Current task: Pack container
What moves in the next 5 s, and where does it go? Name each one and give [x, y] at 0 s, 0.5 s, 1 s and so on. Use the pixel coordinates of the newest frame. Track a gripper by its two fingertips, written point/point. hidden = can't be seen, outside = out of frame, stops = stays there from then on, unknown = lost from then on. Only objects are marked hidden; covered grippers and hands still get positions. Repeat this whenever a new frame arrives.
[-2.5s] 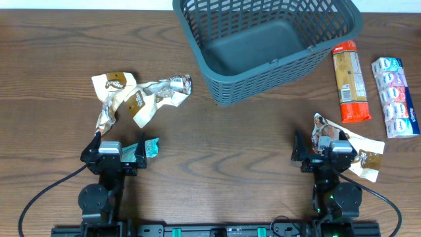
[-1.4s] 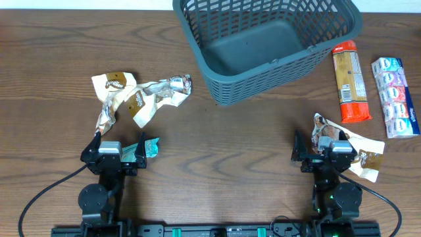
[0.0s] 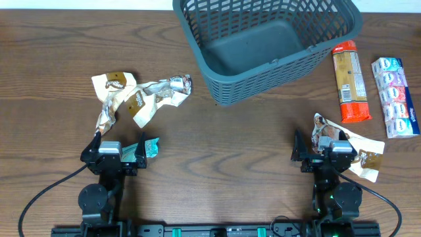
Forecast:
robot's left gripper: [102, 133]/[138, 134] [134, 130]/[165, 145] [189, 126]/[208, 169] [211, 119]/[228, 156] [236, 87]/[269, 117] [230, 105]/[260, 133] [239, 119]/[270, 142] [241, 122]/[272, 144] [260, 123]/[262, 124] [250, 99]/[251, 100] [234, 85]/[235, 85]
robot's right gripper: [300, 131]/[335, 132] [302, 128]/[340, 125] [310, 101]/[355, 87] [302, 82]/[345, 62] [319, 19]/[365, 8] [304, 15]/outside outside outside outside [313, 9]/[313, 9] [317, 21]/[317, 21]

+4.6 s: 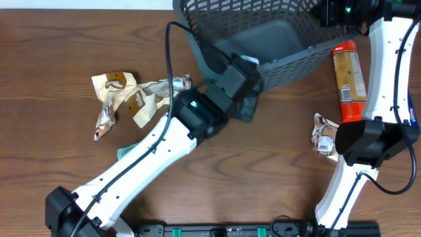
grey plastic basket: [266, 43] [266, 42] [270, 41] [274, 40] stops
robot's left gripper: [245, 93]/[245, 93] [234, 84]/[235, 85] [226, 76]/[226, 76] [218, 70]/[219, 70] [215, 68]/[221, 69] [208, 66]/[226, 71] [185, 74]/[222, 88] [130, 78]/[176, 87] [120, 88]/[166, 97] [118, 94]/[163, 103] [122, 94]/[166, 105]
robot's right gripper: [314, 13]/[314, 13] [317, 23]/[317, 23] [317, 37]/[317, 37] [317, 43]/[317, 43] [311, 44]/[311, 44] [287, 34]/[315, 32] [310, 16]/[350, 7] outside [393, 78]/outside [391, 87]/outside [386, 98]/[419, 98]

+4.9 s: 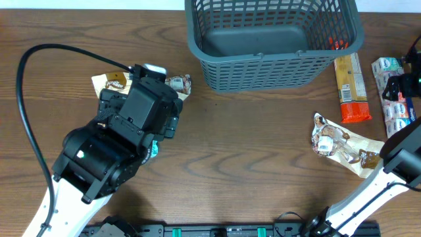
multicolour tissue multipack: [395, 97] [395, 97] [398, 95] [404, 90] [414, 53] [399, 29] [365, 27] [331, 25] [303, 32] stops
robot's right gripper: [387, 95]/outside [385, 107]/[417, 110] [382, 112]/[409, 117] [393, 115]/[396, 116] outside outside [313, 2]/[318, 2] [314, 25]/[319, 25] [300, 20]/[327, 23] outside outside

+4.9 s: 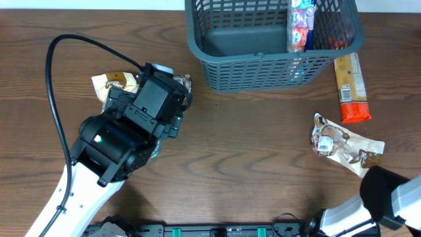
orange-ended spaghetti packet: [351, 81] [351, 81] [351, 81] [351, 81] [351, 81] [351, 81] [351, 81] [369, 74] [392, 66] [416, 58] [380, 45]
robot's right gripper: outside [391, 66]/outside [357, 79]/[386, 83] [344, 75]/[373, 77] [340, 70]/[369, 71] [334, 78]/[361, 80] [331, 81]/[359, 83] [347, 80]/[348, 80] [369, 72]/[370, 72] outside outside

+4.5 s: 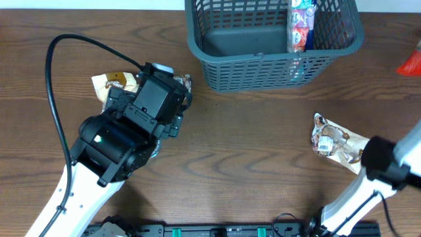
orange-ended spaghetti packet: [416, 58] [380, 45] [343, 33] [312, 25] [299, 37] [293, 39] stops
robot's right gripper: outside outside outside [307, 9]/[308, 9] [293, 11]/[321, 11] outside [361, 17]/outside [383, 36]/outside [409, 94]/outside [385, 128]/[379, 164] [368, 145]/[359, 176]

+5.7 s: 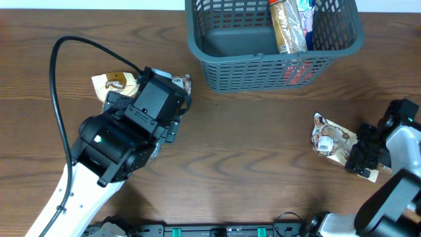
cream and brown snack pouch: [347, 146] [346, 146] [346, 146] [345, 144] [366, 116] [404, 78] [369, 44] [314, 12] [306, 22] [302, 24] [303, 25]
robot's right gripper: [357, 141]/[346, 168] [341, 132]/[333, 159] [337, 133]/[331, 160] [336, 138]/[332, 155] [334, 135]/[333, 136] [413, 89]/[413, 90] outside outside [307, 15]/[311, 16] [299, 14]/[317, 20] outside

